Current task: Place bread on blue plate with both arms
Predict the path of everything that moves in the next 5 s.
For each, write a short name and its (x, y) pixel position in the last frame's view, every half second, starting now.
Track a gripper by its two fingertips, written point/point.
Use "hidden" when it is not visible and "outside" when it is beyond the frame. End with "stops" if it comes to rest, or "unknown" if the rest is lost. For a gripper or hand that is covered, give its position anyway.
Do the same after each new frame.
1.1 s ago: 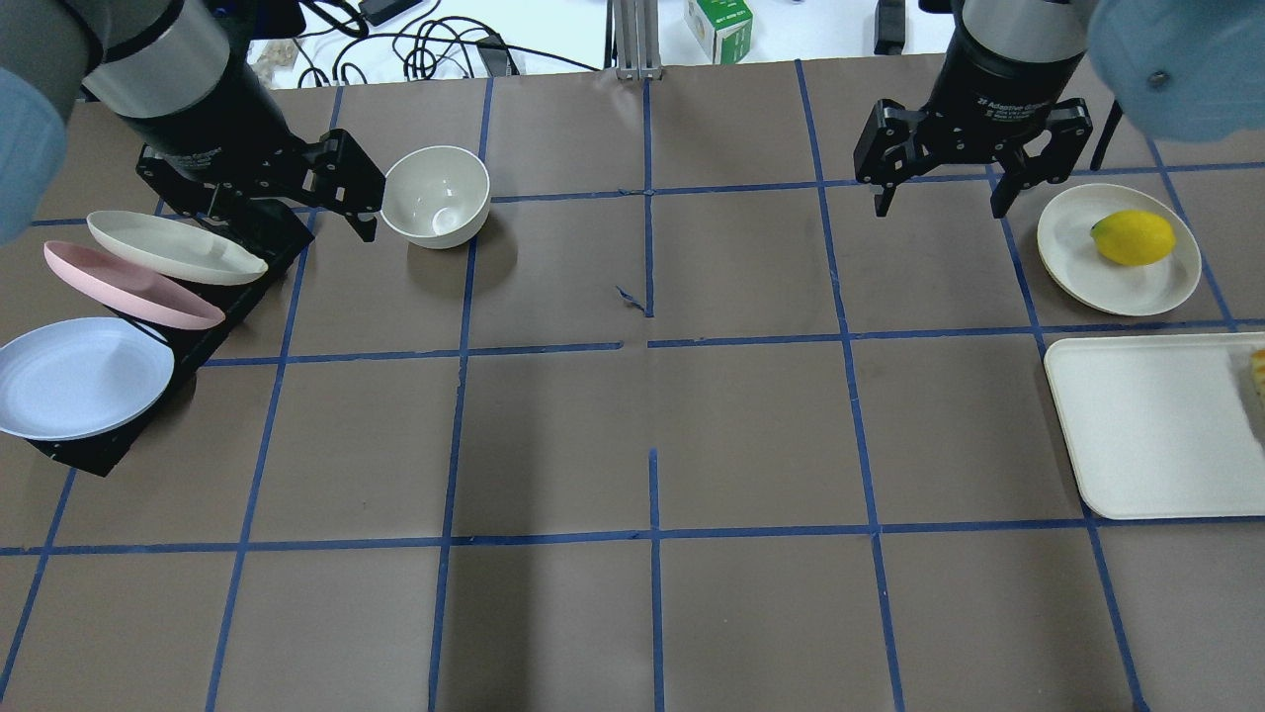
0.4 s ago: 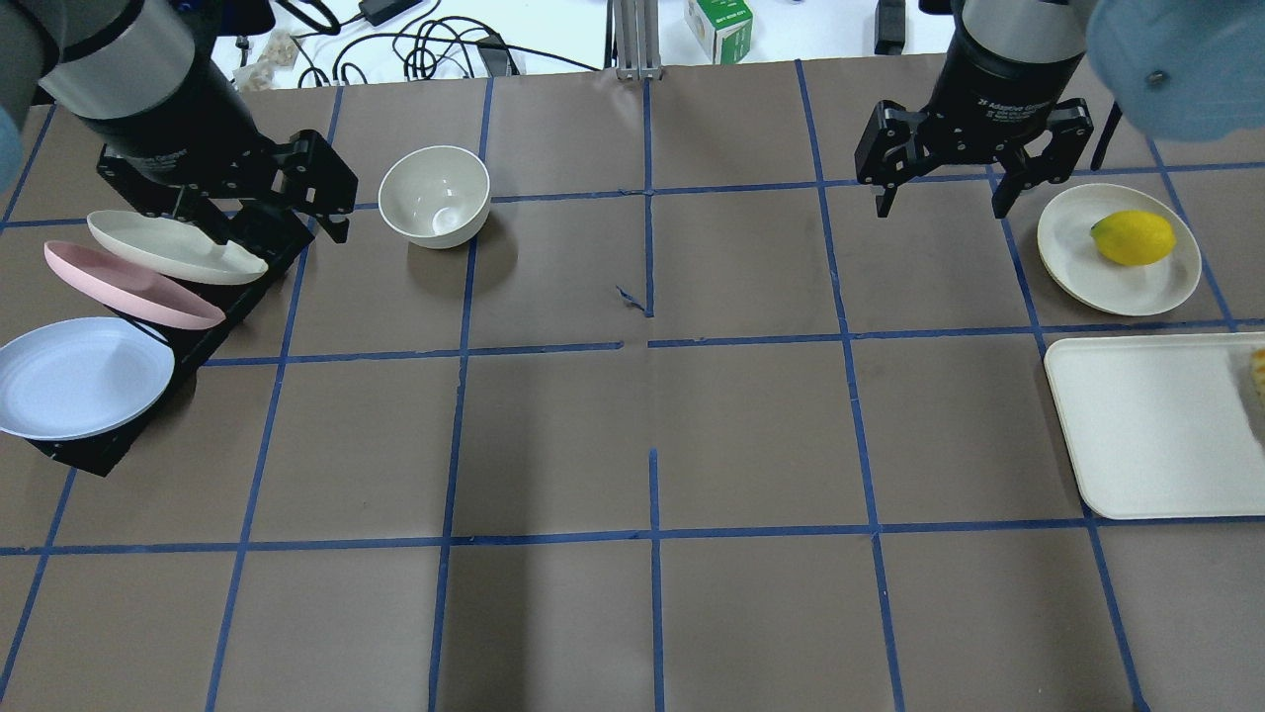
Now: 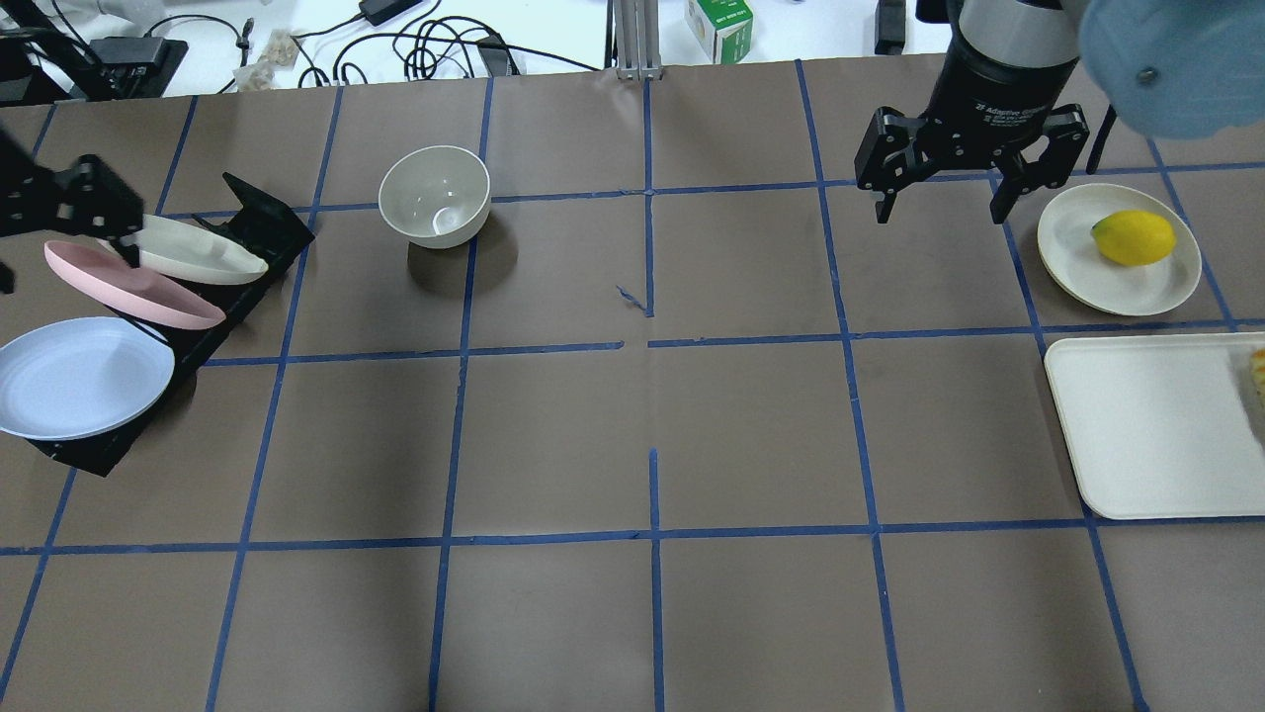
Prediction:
blue plate: (81, 378) (81, 378) (81, 378) (81, 378) (81, 378) (80, 379) (76, 382) (42, 379) (108, 363) (298, 335) (516, 318)
golden ridged bread: (1261, 376) (1261, 376) (1261, 376) (1261, 376) (1261, 376) (1261, 376) (1261, 384) (1260, 368) (1231, 330) (1170, 292) (1047, 271)
robot's left gripper: (7, 293)/(122, 269) outside outside outside/(4, 391) outside/(9, 403) outside outside outside outside (163, 357)/(163, 357) (459, 329)/(459, 329)
robot's right gripper: (885, 217)/(991, 217) (1029, 214)/(1135, 218) (1207, 259)/outside outside outside outside (1263, 387)/outside outside (1256, 319)/outside (1165, 262)/(1175, 263) (1035, 233)/(1046, 234)

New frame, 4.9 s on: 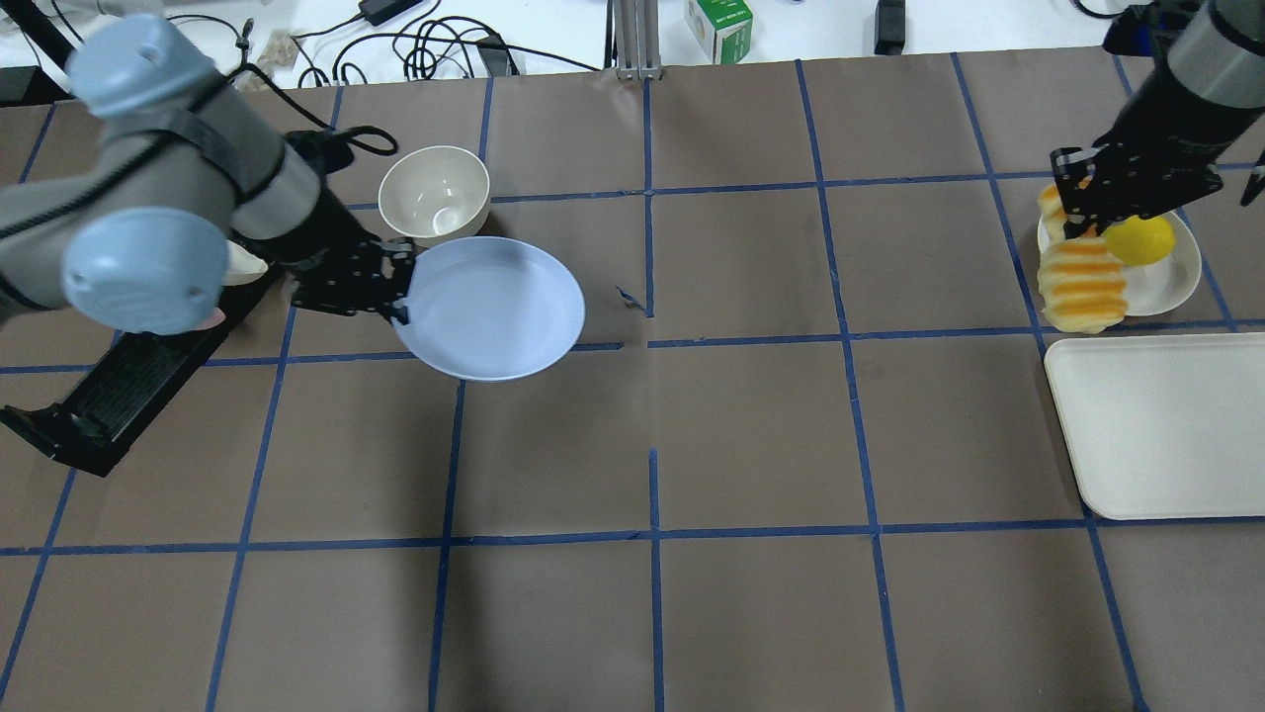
blue plate: (488, 307) (597, 352) (644, 370) stops
golden ridged bread: (1081, 267) (945, 284) (841, 299) (775, 318) (671, 358) (643, 376) (643, 379) (655, 375) stops
robot's left gripper: (399, 325)/(399, 325) (545, 367)/(545, 367) (571, 375)/(571, 375) (514, 348)/(562, 337) (359, 301)/(442, 297) (294, 253)/(391, 256) (299, 236)/(400, 242) (277, 236)/(379, 241) (267, 232)/(372, 236) stops
robot's right gripper: (1073, 236)/(1084, 236) (938, 244)/(948, 245) (824, 266)/(834, 267) (744, 285)/(752, 286) (672, 327)/(680, 328) (636, 350)/(647, 352) (613, 344)/(666, 352) (618, 312)/(692, 323) (727, 254)/(814, 269) (873, 209)/(972, 226) (908, 209)/(1013, 226)

